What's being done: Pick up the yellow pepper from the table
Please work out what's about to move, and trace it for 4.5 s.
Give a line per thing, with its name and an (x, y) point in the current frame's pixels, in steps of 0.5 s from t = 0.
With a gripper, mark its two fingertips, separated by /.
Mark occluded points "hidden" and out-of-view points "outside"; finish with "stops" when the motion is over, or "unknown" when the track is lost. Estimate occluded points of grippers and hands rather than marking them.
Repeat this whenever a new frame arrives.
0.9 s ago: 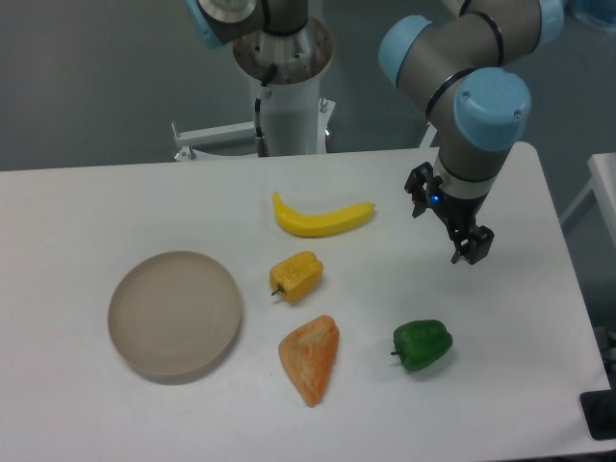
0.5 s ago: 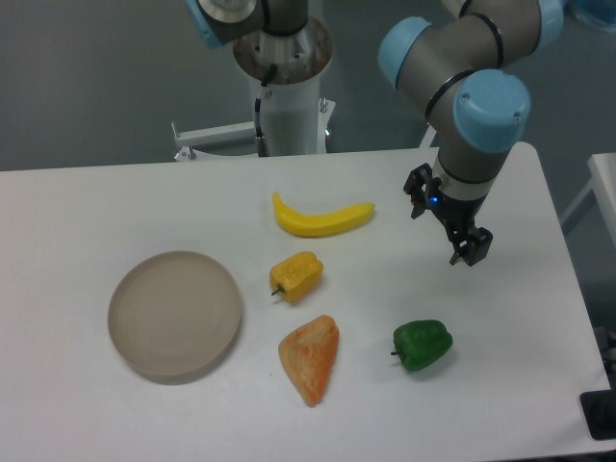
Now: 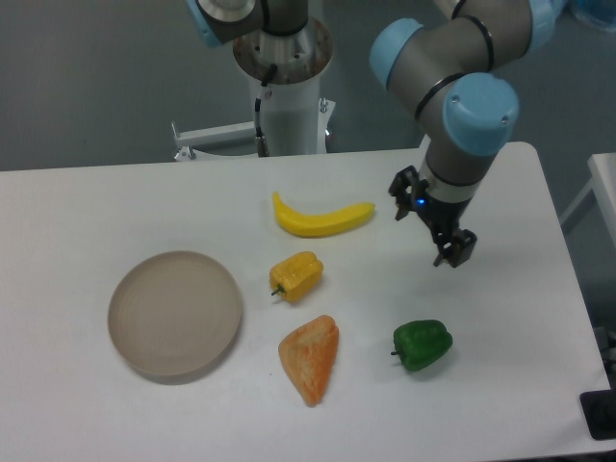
yellow bell pepper: (296, 276) (296, 276) (296, 276) (296, 276) (296, 276) (293, 277) (307, 275) (339, 271) (376, 269) (408, 267)
gripper: (442, 261)/(406, 219) (383, 267)/(345, 228) (343, 271)/(305, 237) (328, 278)/(290, 246) (316, 287)/(278, 257) (299, 281)/(284, 269) (307, 273)/(307, 273) (353, 271)/(353, 271) (411, 260)/(411, 260) (416, 267)/(416, 267)

